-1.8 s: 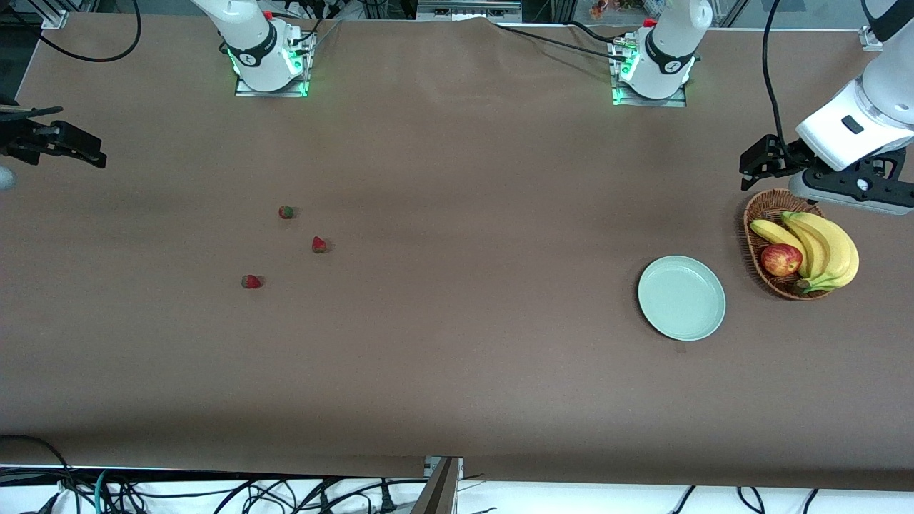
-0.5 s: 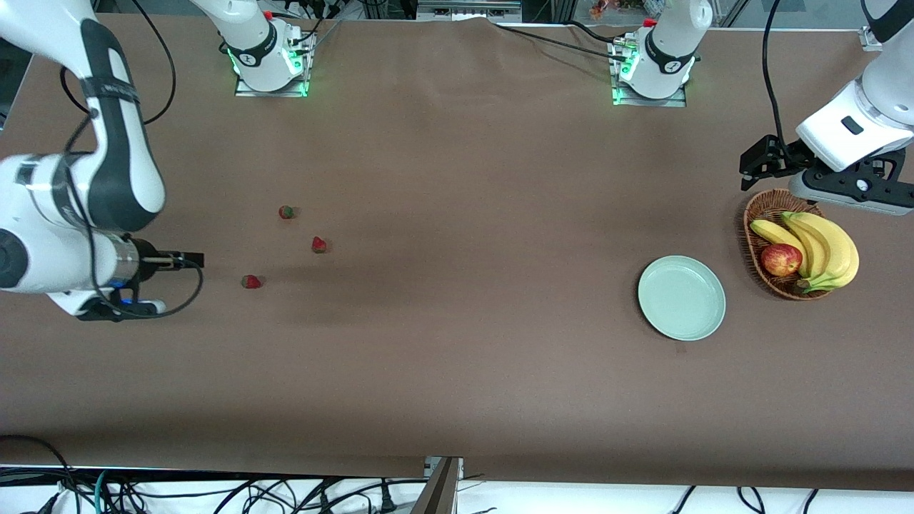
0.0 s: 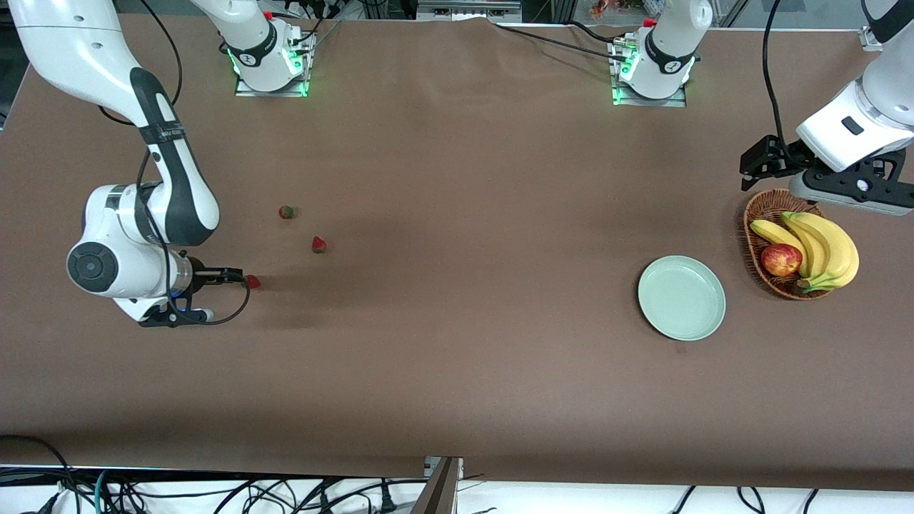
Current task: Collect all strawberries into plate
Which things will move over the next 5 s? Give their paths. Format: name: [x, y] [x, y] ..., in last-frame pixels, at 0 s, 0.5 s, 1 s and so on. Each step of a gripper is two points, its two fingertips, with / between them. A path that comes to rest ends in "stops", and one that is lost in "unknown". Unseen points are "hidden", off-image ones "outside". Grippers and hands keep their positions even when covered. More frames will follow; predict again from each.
red strawberry: [251, 281] [251, 281] hidden hidden hidden hidden hidden [523, 236] stops
robot's left gripper: [745, 186]/[806, 198] [745, 186]/[806, 198] [747, 186]/[807, 198] [749, 186]/[810, 198] [749, 186]/[810, 198] [750, 187]/[810, 198] [750, 187]/[811, 198] [750, 187]/[811, 198] [751, 187]/[811, 198] [745, 188]/[806, 199] [670, 212]/[719, 224]
robot's right gripper: [196, 280]/[235, 278] [220, 287]/[259, 284] [228, 288]/[263, 285] [239, 290]/[254, 288] [305, 290]/[321, 291] [450, 258]/[465, 261] [507, 241]/[520, 243] [501, 245]/[526, 249] [401, 274]/[442, 278] [300, 284]/[344, 283] [266, 282]/[308, 281]

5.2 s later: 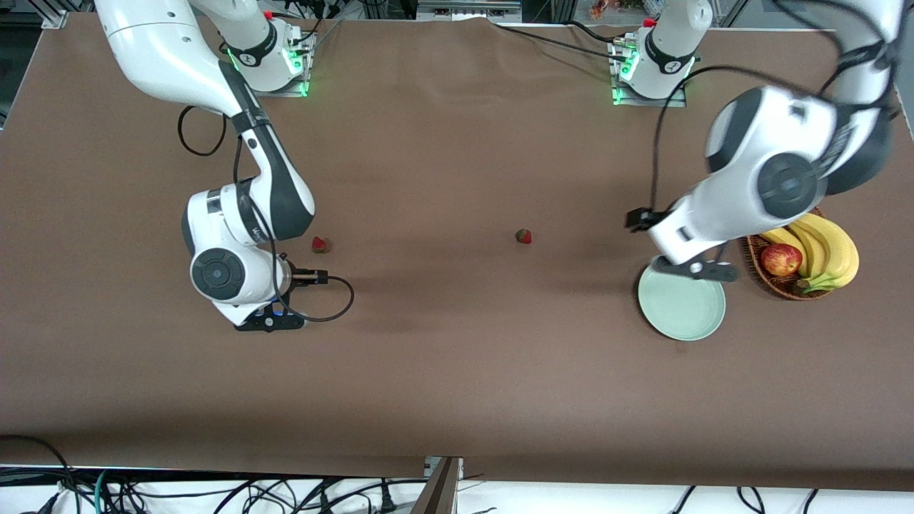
red strawberry: [523, 236] hidden hidden hidden hidden hidden hidden hidden hidden [683, 314] [683, 314]
red strawberry: [318, 244] [318, 244] [318, 244] [318, 244] [322, 247] [352, 261] [440, 259] [486, 257] [526, 256] [543, 262] hidden
robot's left gripper: [633, 228]/[679, 235] [543, 249]/[583, 246] [516, 245]/[549, 238] [515, 240]/[533, 237] [530, 247]/[543, 245] [601, 269]/[616, 269] [665, 291]/[680, 294] [675, 313]/[689, 318] [661, 309]/[697, 321] [600, 281]/[640, 289] [537, 270]/[574, 270]
robot's right gripper: [275, 280]/[316, 279] [294, 261]/[332, 259] [300, 246]/[336, 244] [301, 238]/[331, 235] [318, 237]/[322, 237] [345, 256]/[350, 256] [443, 255]/[448, 256] [506, 245]/[511, 246] [507, 244]/[524, 247] [406, 254]/[447, 259] [292, 261]/[334, 258]

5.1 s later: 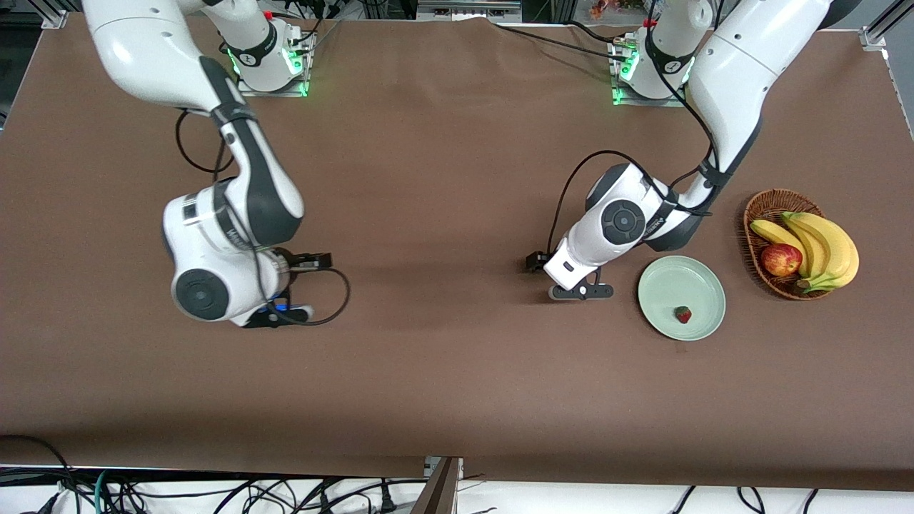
dark strawberry with green top: hidden [286, 213] [286, 213] [286, 213] [286, 213] hidden [454, 253] [506, 241] hidden [536, 246] hidden
robot's left gripper: [535, 268]/[571, 268] [522, 260]/[558, 259] [533, 262]/[551, 262] [572, 280]/[585, 280] [645, 287]/[659, 290] [662, 277]/[676, 280] [662, 281]/[690, 287] [645, 280]/[685, 290] [623, 275]/[662, 284] [597, 275]/[636, 280] [529, 259]/[565, 249]
robot's right gripper: [279, 261]/[321, 258] [244, 253]/[283, 250] [256, 229]/[292, 226] [266, 211]/[299, 209] [277, 208]/[290, 207] [295, 234]/[309, 233] [422, 247]/[435, 250] [509, 240]/[521, 243] [523, 236]/[544, 239] [442, 260]/[481, 265] [317, 273]/[360, 273]

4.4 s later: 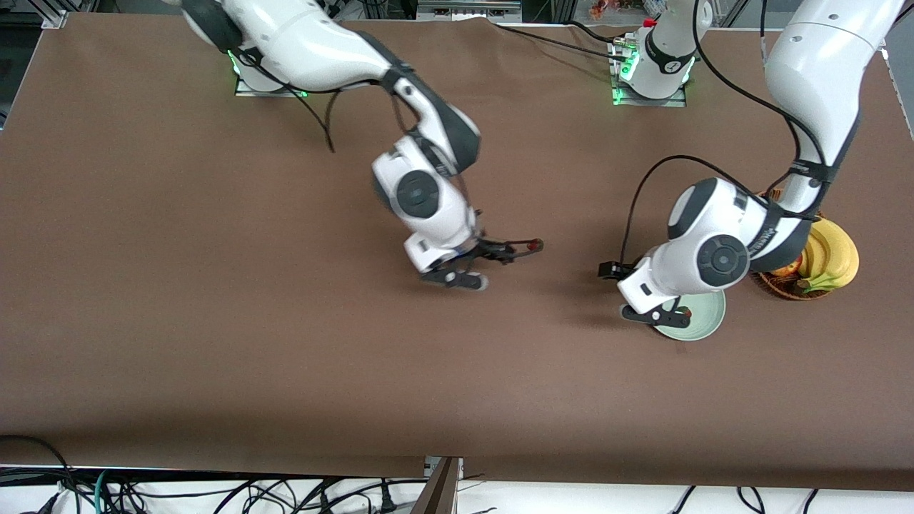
dark strawberry with green top: [536, 246] hidden hidden hidden hidden hidden hidden hidden hidden [656, 283] [656, 283]
robot's left gripper: [606, 275]/[646, 281] [534, 262]/[571, 254] [517, 259]/[548, 242] [520, 257]/[546, 241] [529, 253]/[539, 246] [539, 258]/[550, 251] [605, 273]/[618, 268] [661, 281]/[675, 280] [652, 283]/[686, 281] [660, 270]/[705, 269] [704, 244]/[758, 250]
robot's right gripper: [462, 256]/[501, 261] [333, 272]/[376, 273] [193, 266]/[243, 259] [79, 199]/[138, 197] [55, 146]/[118, 147] [53, 146]/[115, 145] [55, 148]/[117, 148] stops

